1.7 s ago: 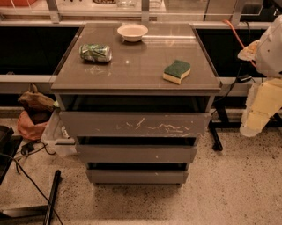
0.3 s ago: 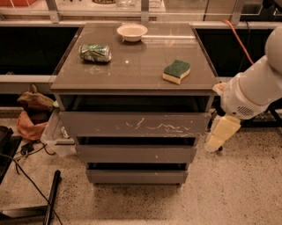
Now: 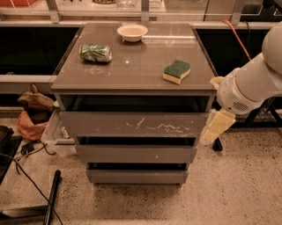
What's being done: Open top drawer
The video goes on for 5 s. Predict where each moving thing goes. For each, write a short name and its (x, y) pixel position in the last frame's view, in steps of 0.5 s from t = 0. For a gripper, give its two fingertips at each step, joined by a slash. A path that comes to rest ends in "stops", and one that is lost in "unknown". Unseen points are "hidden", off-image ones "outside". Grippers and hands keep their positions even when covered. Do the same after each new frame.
robot gripper: (211, 81)/(204, 142) (200, 87)/(194, 145) (186, 95)/(179, 147) (172, 102)/(165, 150) (166, 105)/(159, 151) (163, 107)/(156, 153) (159, 109)/(153, 156) (158, 115)/(154, 162) (156, 112)/(152, 157) (157, 108)/(152, 151) (153, 105)/(149, 148)

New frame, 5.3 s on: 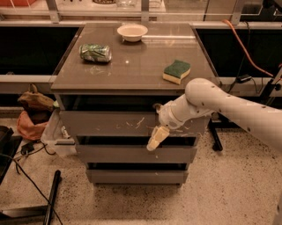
gray drawer with scratched front: (135, 105) (135, 106) (135, 107) (135, 108) (135, 109) (135, 113) (135, 114) (135, 118) (135, 123) (135, 125) (134, 132)
robot gripper: (154, 106)/(150, 149) (153, 108)/(149, 152) (152, 111)/(149, 155) (151, 112)/(147, 155) (149, 114)/(147, 157) (147, 119)/(146, 164) (145, 122)/(145, 167) (145, 128)/(145, 174) (145, 134)/(146, 180) (142, 138)/(144, 189) (139, 148)/(143, 200)

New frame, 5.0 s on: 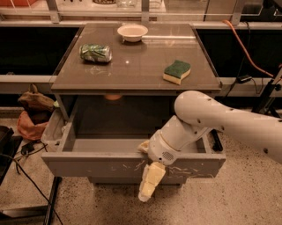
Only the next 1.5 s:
robot gripper: (139, 148)/(143, 200) (154, 131)/(157, 194) (169, 115)/(172, 188) (178, 104)/(182, 184)

